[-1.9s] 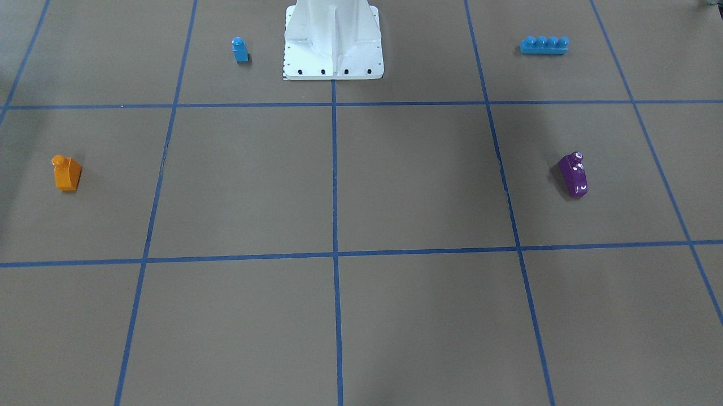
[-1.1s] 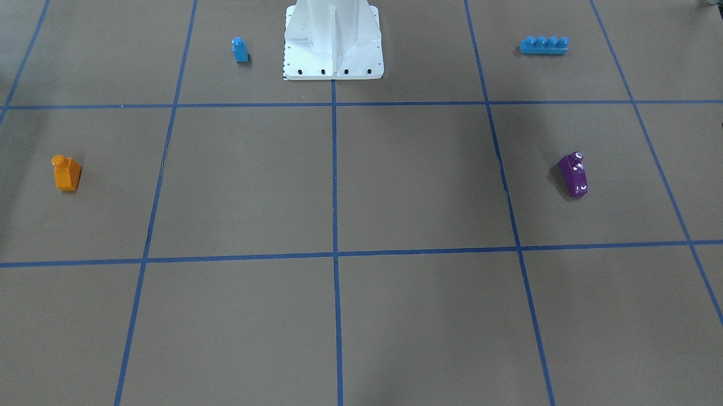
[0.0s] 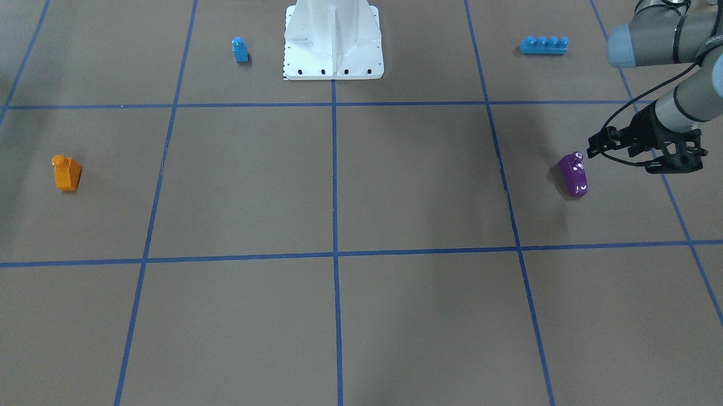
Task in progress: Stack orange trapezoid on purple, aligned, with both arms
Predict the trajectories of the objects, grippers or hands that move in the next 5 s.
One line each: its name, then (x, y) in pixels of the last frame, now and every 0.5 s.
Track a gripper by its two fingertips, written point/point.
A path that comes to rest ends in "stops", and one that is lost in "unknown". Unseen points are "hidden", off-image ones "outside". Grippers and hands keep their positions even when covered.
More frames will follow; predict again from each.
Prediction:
purple trapezoid block: (574, 175) (574, 176) (574, 177) (551, 174) (505, 167) (460, 160) (418, 164) (383, 178) (347, 193) (336, 197) (335, 196)
robot's left gripper: (629, 154)/(591, 154) (602, 157)/(567, 159) (593, 162)/(560, 165) (589, 165)/(561, 167) (572, 164)/(558, 164) (503, 153)/(487, 151) (395, 143)/(379, 140) (344, 180)/(329, 179) (341, 186)/(327, 187) (341, 186)/(327, 187) (346, 183)/(319, 184)

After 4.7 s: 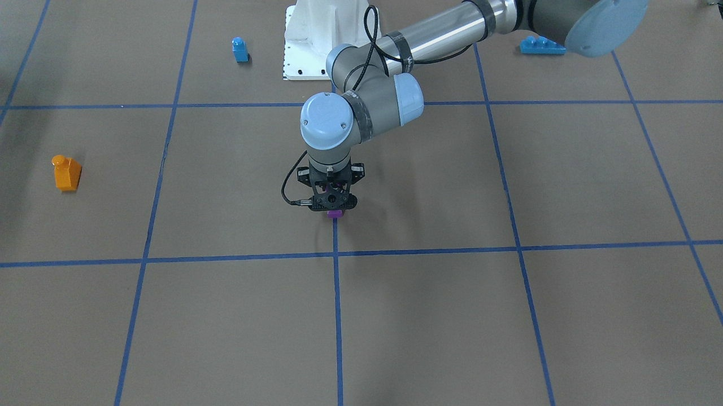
orange trapezoid block: (67, 174) (67, 174) (67, 174) (67, 174) (67, 174) (67, 174) (69, 173) (72, 172) (129, 170) (234, 169) (337, 167)
robot's left gripper: (340, 185)/(326, 186) (349, 181)/(313, 183) (343, 178)/(302, 178) (341, 174)/(298, 175) (341, 175)/(299, 176) (341, 174)/(299, 176) (341, 174)/(299, 176) (345, 175)/(303, 177) (400, 168)/(359, 166) (470, 160)/(430, 154) (482, 159)/(443, 153)
robot's right gripper: outside outside outside (26, 169)/outside (69, 170)/(26, 172) (80, 168)/(38, 170) (84, 167)/(45, 169) (78, 167)/(63, 168) (122, 171)/(106, 172) (284, 169)/(269, 169) (345, 163)/(331, 163)

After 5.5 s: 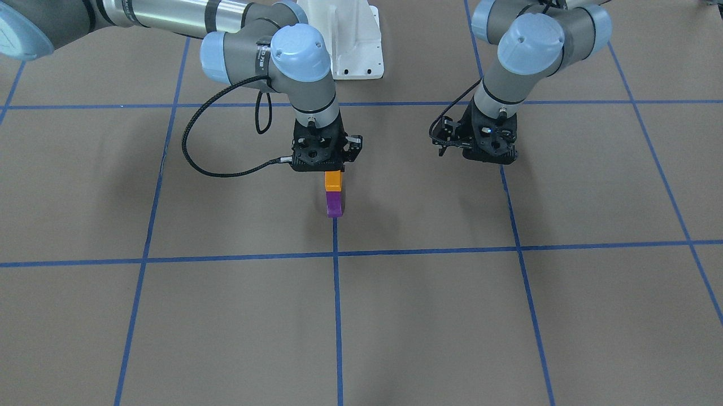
robot's left gripper: (482, 159)/(442, 153) (482, 159)/(442, 154) (482, 159)/(442, 154) (481, 159)/(442, 153) (481, 159)/(441, 153) (480, 159)/(441, 153) (483, 159)/(443, 153) (537, 167)/(495, 159) (641, 162)/(596, 151) (699, 146)/(656, 138) (709, 140)/(666, 133)
robot's right gripper: (342, 170)/(327, 170) (338, 173)/(324, 173) (339, 172)/(325, 172) (339, 172)/(324, 173) (338, 172)/(324, 173) (345, 171)/(318, 173) (321, 152)/(276, 153) (168, 162)/(118, 163) outside outside outside

